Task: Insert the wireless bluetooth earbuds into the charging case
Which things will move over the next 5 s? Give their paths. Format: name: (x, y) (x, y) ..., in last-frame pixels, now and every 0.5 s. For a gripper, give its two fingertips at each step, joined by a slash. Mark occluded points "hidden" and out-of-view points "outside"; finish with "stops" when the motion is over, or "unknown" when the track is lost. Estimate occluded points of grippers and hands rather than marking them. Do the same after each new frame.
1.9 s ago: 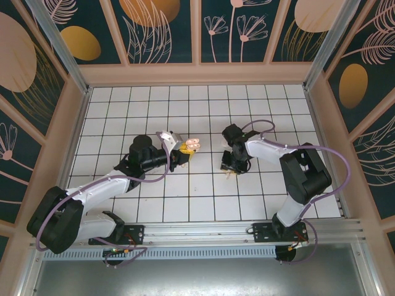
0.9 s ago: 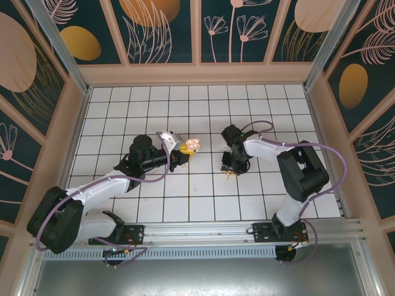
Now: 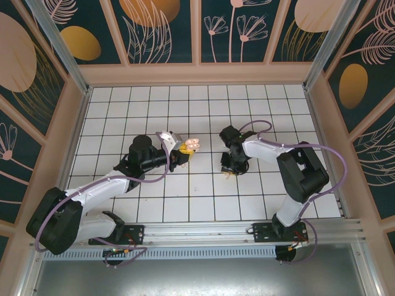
robot's right gripper: (226, 172)/(230, 173) (225, 172)/(232, 174) (226, 174)/(232, 175) (227, 172)/(231, 173) (217, 141)/(220, 141) (207, 137)/(211, 136) (203, 139)/(207, 137) stops

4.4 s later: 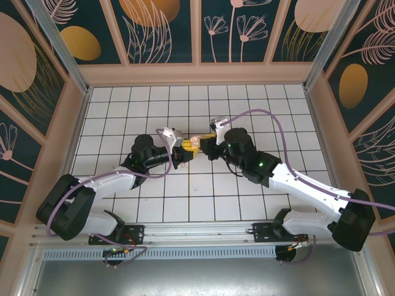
pink charging case: (197, 142) (197, 142) (196, 141) (196, 140) (196, 138) (196, 136) stops
robot's left gripper: (197, 145)/(198, 148) (196, 144)/(197, 147) (196, 144)/(197, 147) (195, 142)/(197, 146) (195, 141)/(196, 145) (195, 140)/(196, 143) (196, 137)/(197, 141) stops
robot's right gripper: (201, 139)/(205, 138) (201, 139)/(205, 137) (200, 139)/(204, 138) (201, 138)/(205, 136) (201, 137)/(205, 135) (203, 135)/(207, 133) (203, 132)/(206, 130) stops

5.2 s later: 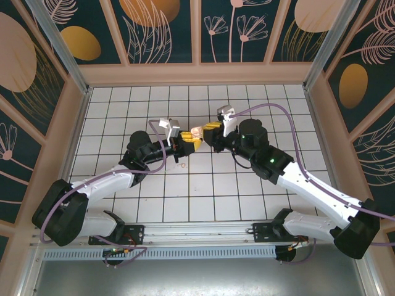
pink charging case: (197, 133) (197, 133) (197, 133) (197, 134) (196, 139) (195, 142) (195, 142) (196, 142) (196, 142) (197, 143) (199, 143)
robot's left gripper: (199, 137)/(200, 140) (198, 136)/(200, 139) (199, 136)/(200, 140) (198, 136)/(200, 139) (196, 140)/(198, 144) (196, 145)/(197, 148) (196, 145)/(197, 148) (196, 145)/(197, 148) (196, 145)/(197, 148) (196, 145)/(197, 149) (199, 146)/(200, 150)
robot's right gripper: (203, 129)/(206, 126) (202, 129)/(205, 127) (200, 132)/(204, 129) (198, 134)/(204, 129) (202, 129)/(208, 125) (196, 143)/(201, 142) (201, 140)/(205, 139) (202, 138)/(207, 138) (201, 141)/(206, 141) (204, 139)/(207, 139) (207, 137)/(209, 135)

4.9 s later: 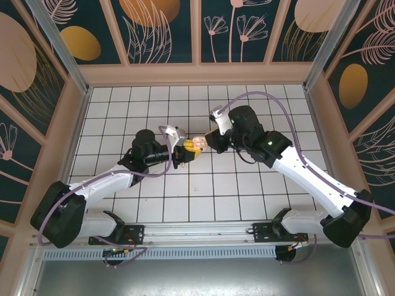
pink charging case: (199, 143) (199, 141) (200, 139) (200, 139) (194, 144) (191, 145) stops
robot's left gripper: (199, 146)/(200, 150) (200, 145)/(201, 148) (200, 143)/(202, 146) (201, 142)/(202, 145) (193, 148)/(195, 150) (188, 149)/(190, 151) stops
robot's right gripper: (207, 137)/(209, 135) (205, 136)/(208, 134) (204, 137)/(206, 134) (204, 137)/(207, 134) (221, 144)/(223, 142) (224, 169)/(226, 167) (227, 175)/(230, 173) (226, 172)/(233, 170) (227, 173)/(235, 173) (227, 174)/(233, 174) (228, 176)/(234, 176)

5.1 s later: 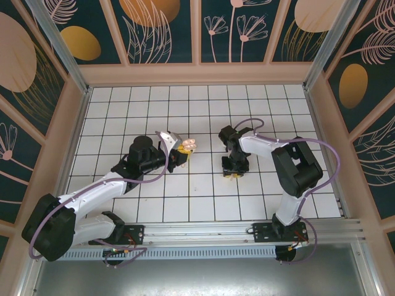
pink charging case: (189, 146) (192, 146) (195, 146) (197, 144) (197, 141) (197, 140) stops
pink earbud: (231, 177) hidden hidden hidden (202, 137) (201, 136) (200, 136) (199, 137) (198, 138) stops
robot's left gripper: (188, 149)/(190, 151) (188, 148)/(190, 151) (194, 149)/(195, 152) (197, 146)/(198, 149) (197, 144)/(198, 147) (197, 144)/(198, 147) stops
robot's right gripper: (228, 176)/(234, 176) (229, 171)/(233, 171) (218, 139)/(222, 138) (205, 138)/(208, 136) (203, 139)/(207, 137) (202, 138)/(206, 136) (201, 137)/(204, 135) (201, 137)/(204, 135) (200, 139)/(204, 136) (199, 141)/(203, 137) (196, 143)/(203, 137)

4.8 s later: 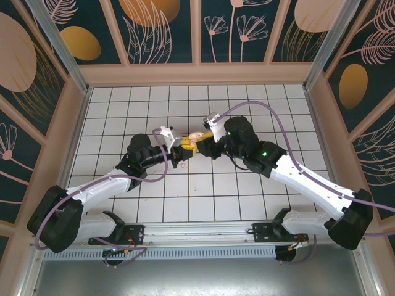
pink charging case: (196, 138) (196, 137) (193, 135) (167, 130) (147, 128) stops
pink earbud: (196, 139) (195, 139) (195, 137) (170, 131) (150, 128) stops
robot's left gripper: (196, 142)/(197, 145) (195, 141)/(197, 144) (195, 140)/(197, 144) (169, 134)/(171, 136) (147, 131)/(149, 131) stops
robot's right gripper: (197, 142)/(203, 137) (195, 143)/(204, 136) (203, 131)/(212, 127) (200, 142)/(210, 143) (182, 163)/(191, 164) (180, 165)/(187, 165) (182, 165)/(187, 165) (187, 167)/(191, 166) (200, 171)/(203, 169) (210, 182)/(212, 179) (208, 187)/(211, 181)

